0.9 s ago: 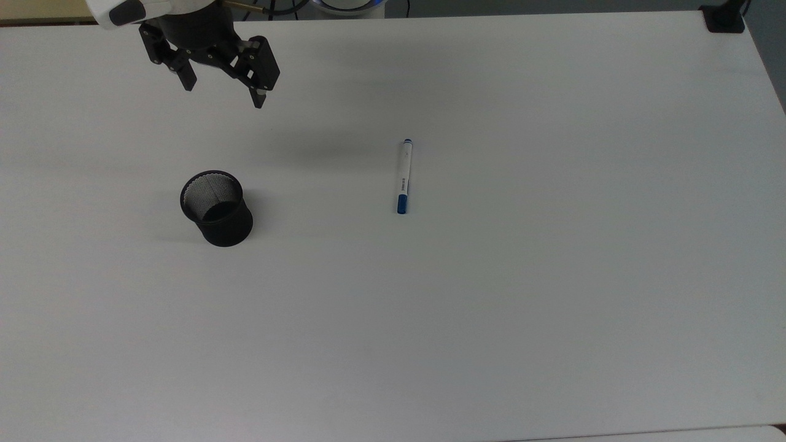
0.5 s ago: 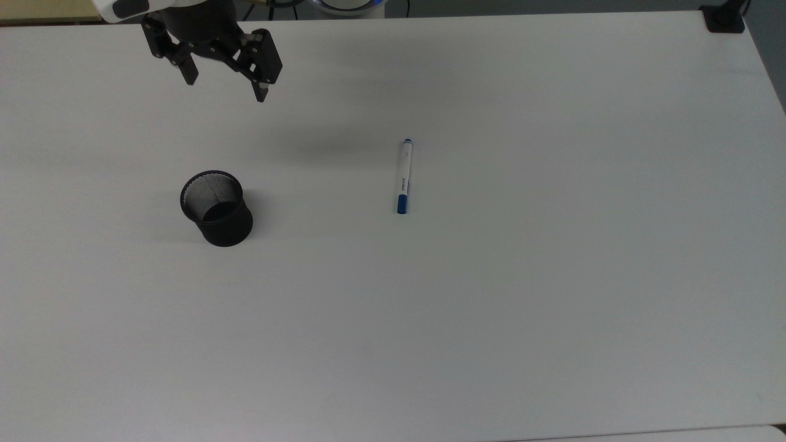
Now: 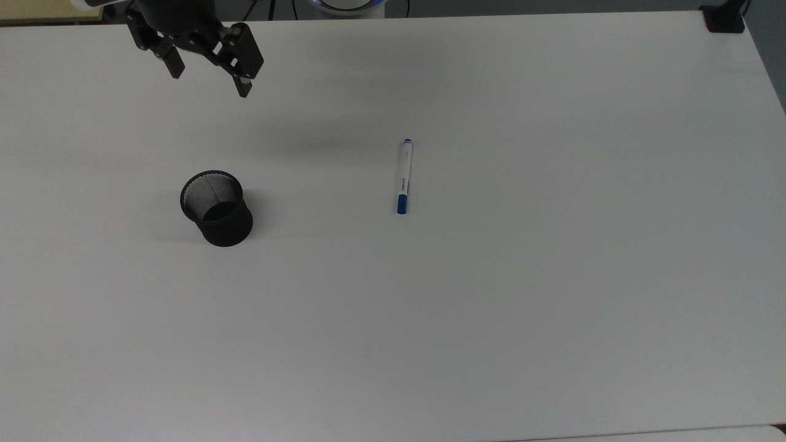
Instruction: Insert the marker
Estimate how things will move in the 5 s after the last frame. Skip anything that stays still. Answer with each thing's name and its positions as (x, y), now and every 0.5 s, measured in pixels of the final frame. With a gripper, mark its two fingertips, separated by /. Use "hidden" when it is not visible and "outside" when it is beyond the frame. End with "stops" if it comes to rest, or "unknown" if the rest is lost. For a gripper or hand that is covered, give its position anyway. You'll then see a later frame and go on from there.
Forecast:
gripper: (182, 74)/(243, 91) (181, 74)/(243, 90) (181, 74)/(243, 90) (180, 75)/(243, 88) (180, 76)/(244, 86) (223, 94)/(288, 99) (317, 159)/(374, 155) (369, 193)/(412, 189) (385, 200)/(412, 197) (403, 205)/(413, 204) (403, 206)/(412, 205)

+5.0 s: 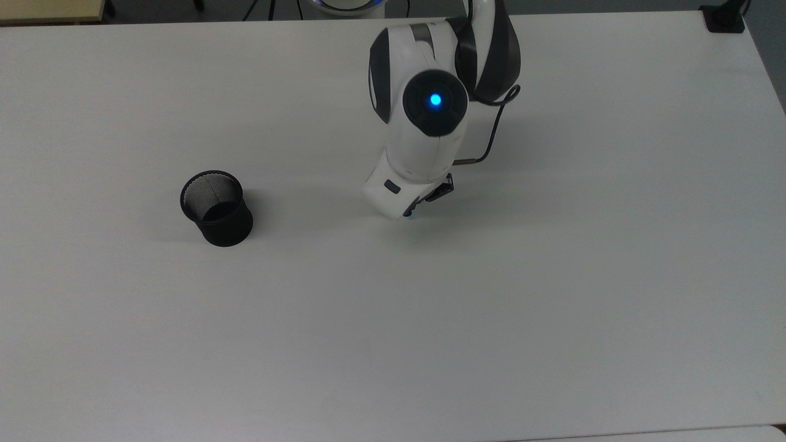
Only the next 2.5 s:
white marker with blue cap: (410, 179) (289, 153) (205, 193) (187, 203) (203, 206) (208, 208)
gripper: (402, 207)/(412, 206) (281, 167)/(294, 168) (174, 206)/(186, 209) (162, 215)/(173, 218) (176, 211)/(206, 220) (187, 126)/(247, 140)

